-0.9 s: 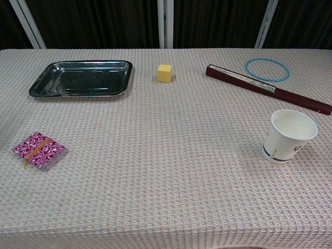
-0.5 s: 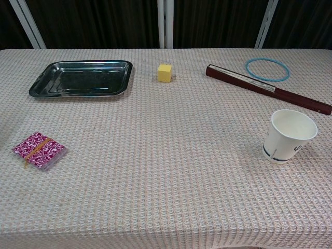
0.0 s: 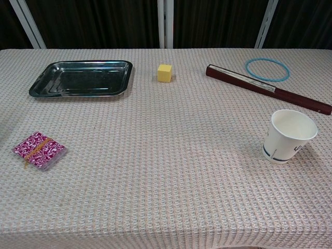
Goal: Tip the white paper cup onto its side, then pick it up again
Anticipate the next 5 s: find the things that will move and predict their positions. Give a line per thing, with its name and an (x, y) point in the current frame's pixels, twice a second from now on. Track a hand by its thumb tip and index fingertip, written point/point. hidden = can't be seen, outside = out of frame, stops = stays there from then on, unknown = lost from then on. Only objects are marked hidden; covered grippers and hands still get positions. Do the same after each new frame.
white paper cup: (288, 136) (288, 136) (288, 136) (288, 136) (289, 127) (266, 99) (257, 110) (262, 123) stops
robot hand with orange fingertips: outside (323, 147)/(269, 92) (301, 154)/(248, 106) (300, 153)/(248, 107) (296, 138)/(270, 116) (272, 109)/(260, 83) (264, 118)/(255, 95) (272, 124)/(262, 66) (280, 132)/(242, 65) (269, 153)/(219, 103) (261, 149)/(221, 109)

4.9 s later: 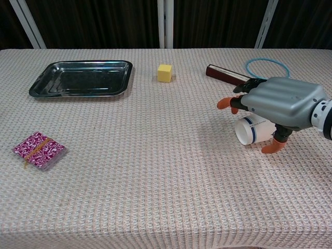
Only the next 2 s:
white paper cup: (263, 125) (264, 124) (249, 102) (249, 112) (250, 119)
robot hand with orange fingertips: (262, 150)/(218, 106) (256, 142)/(233, 120) (235, 111)/(225, 81) (240, 115)/(233, 87) (244, 118)/(239, 91)

